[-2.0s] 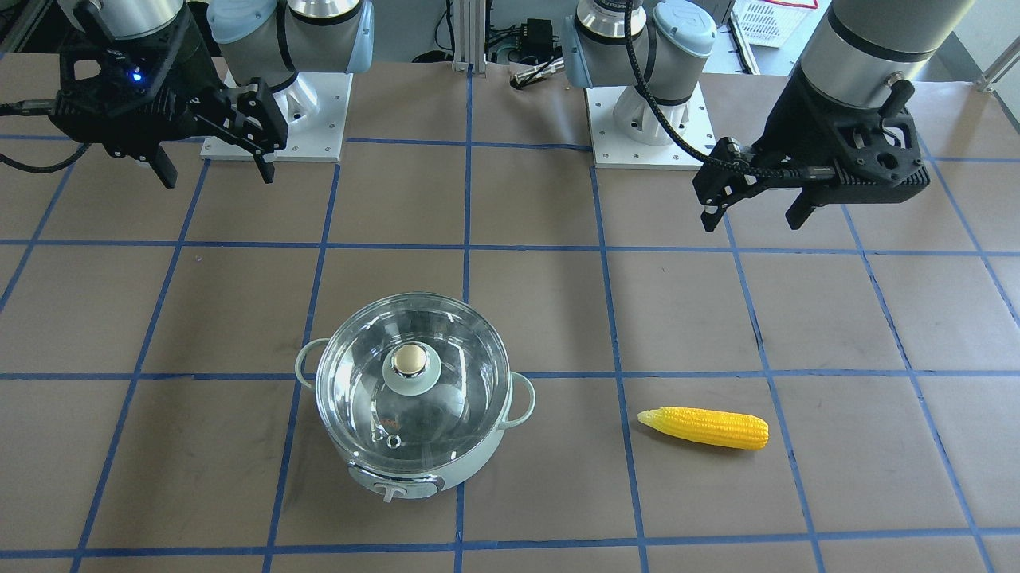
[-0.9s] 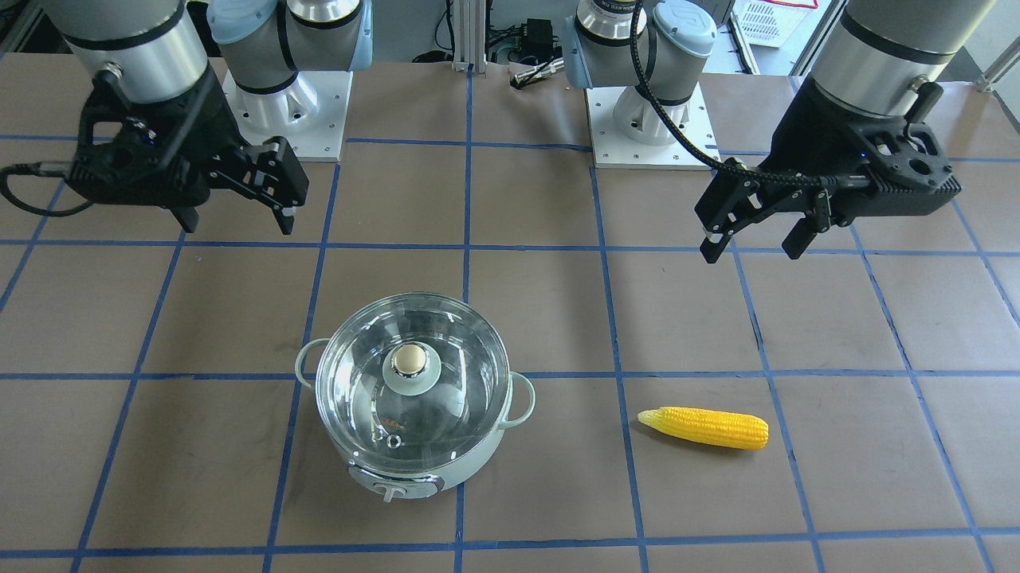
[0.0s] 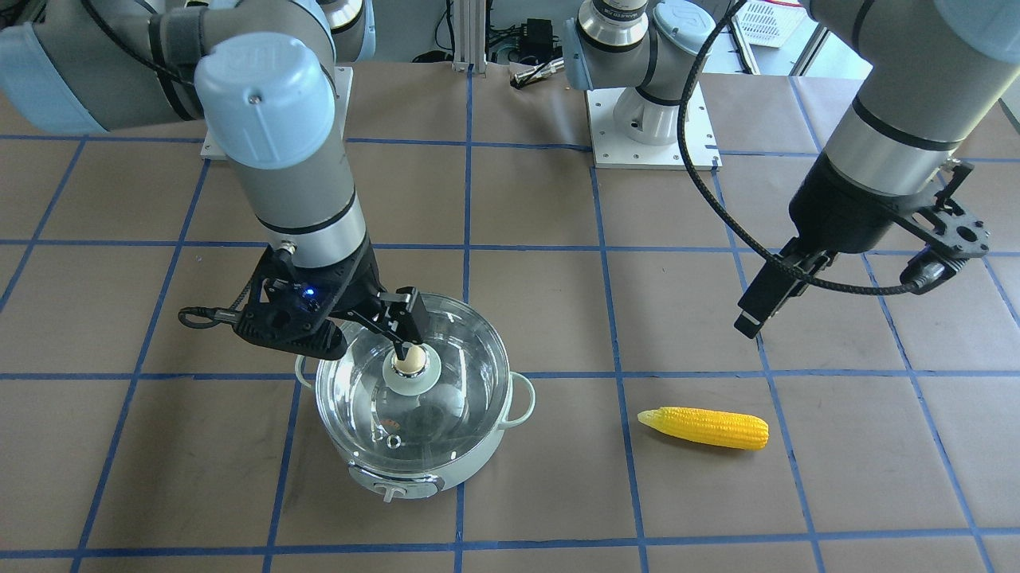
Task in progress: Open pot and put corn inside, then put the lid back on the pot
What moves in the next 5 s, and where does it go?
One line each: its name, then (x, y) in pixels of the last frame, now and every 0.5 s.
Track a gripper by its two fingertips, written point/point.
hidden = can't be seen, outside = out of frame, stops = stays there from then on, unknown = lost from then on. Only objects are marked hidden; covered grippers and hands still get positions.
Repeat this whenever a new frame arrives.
glass pot lid: (411, 379) (411, 379) (406, 374) (387, 356) (369, 339) (305, 315) (156, 278) (66, 256) stops
yellow corn cob: (706, 427) (706, 427) (706, 427) (706, 427) (706, 427) (706, 427) (706, 427) (707, 426) (710, 424) (713, 422) (681, 399)
robot's left gripper: (787, 294)/(751, 338) (765, 323)/(742, 379) (737, 350)/(725, 410) (742, 362)/(736, 423) (750, 389)/(753, 450) (737, 394)/(743, 455) (729, 397)/(735, 456) (725, 397)/(731, 456) (722, 402)/(728, 453) (726, 413)/(728, 438) (747, 389)/(751, 413)
robot's right gripper: (412, 366)/(340, 348) (432, 392)/(367, 367) (438, 388)/(382, 365) (428, 384)/(395, 371) (419, 355)/(383, 345) (336, 305)/(295, 303) (151, 247)/(104, 253) (64, 241)/(16, 251) stops

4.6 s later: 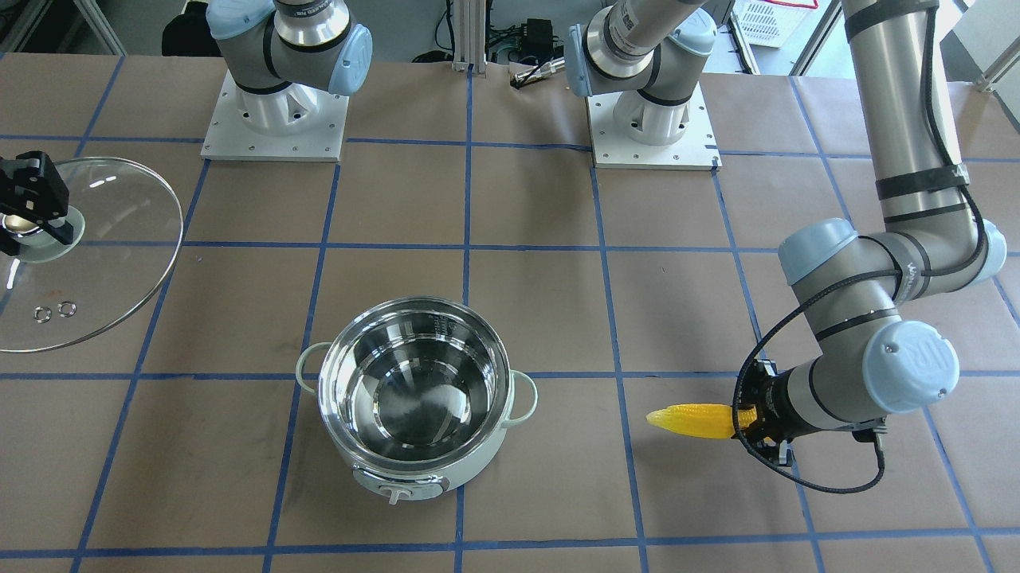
glass pot lid: (62, 255) (62, 255) (62, 255) (62, 255) (62, 255) (62, 255) (65, 254) (86, 255) (144, 270) (250, 308) (365, 354)
yellow corn cob: (714, 422) (668, 389) (621, 357) (536, 352) (447, 355) (422, 369) (419, 392) (420, 409) stops
robot's left gripper: (732, 413)/(735, 435) (748, 376)/(752, 400) (664, 353)/(664, 376) (542, 346)/(538, 368) (453, 361)/(447, 381) (440, 370)/(434, 390) (440, 372)/(431, 402) (431, 350)/(407, 404) (446, 344)/(393, 379) (538, 356)/(468, 370) (704, 338)/(628, 347)
robot's right gripper: (67, 237)/(19, 247) (68, 237)/(20, 247) (68, 237)/(20, 247) (67, 237)/(20, 247) (67, 237)/(20, 247) (67, 237)/(20, 246) (69, 236)/(21, 245) (91, 234)/(44, 244) (145, 247)/(98, 252) (260, 299)/(216, 300) (375, 345)/(336, 343)

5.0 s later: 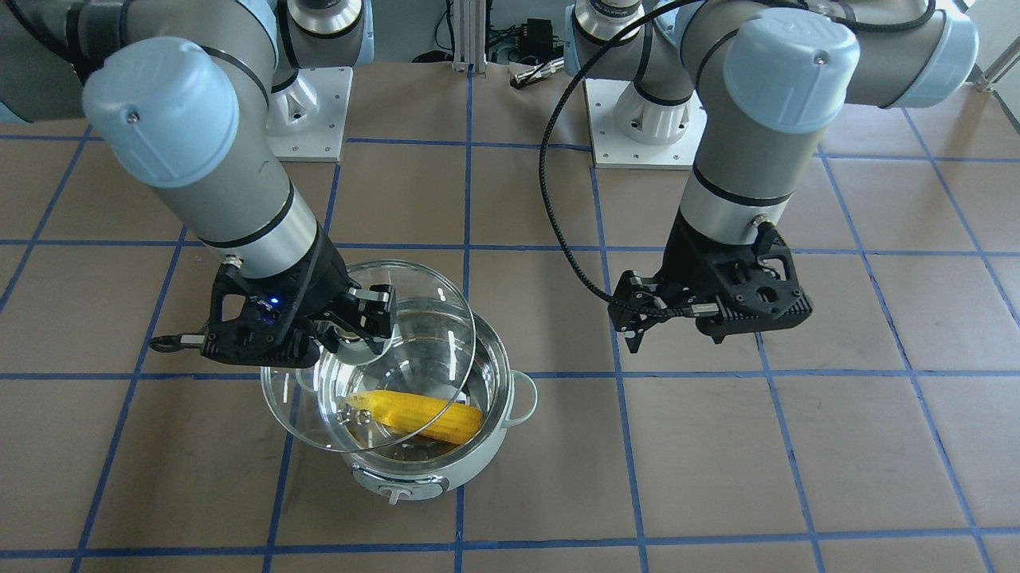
glass pot lid: (368, 355) (387, 366) (406, 377) stops
robot's left gripper: (708, 337)/(632, 346) (766, 261)/(685, 269) (757, 247)/(676, 254) (725, 252)/(648, 253) (724, 249)/(647, 250) (723, 244)/(647, 244) (719, 240)/(644, 240) (717, 241)/(642, 240) (717, 245)/(642, 244) (720, 249)/(644, 248) (730, 245)/(653, 246)
robot's right gripper: (378, 346)/(339, 344) (428, 379)/(391, 376) (423, 382)/(388, 378) (421, 379)/(386, 372) (424, 375)/(389, 369) (432, 375)/(380, 366) (417, 353)/(354, 348) (315, 242)/(226, 244) (275, 184)/(182, 188) stops

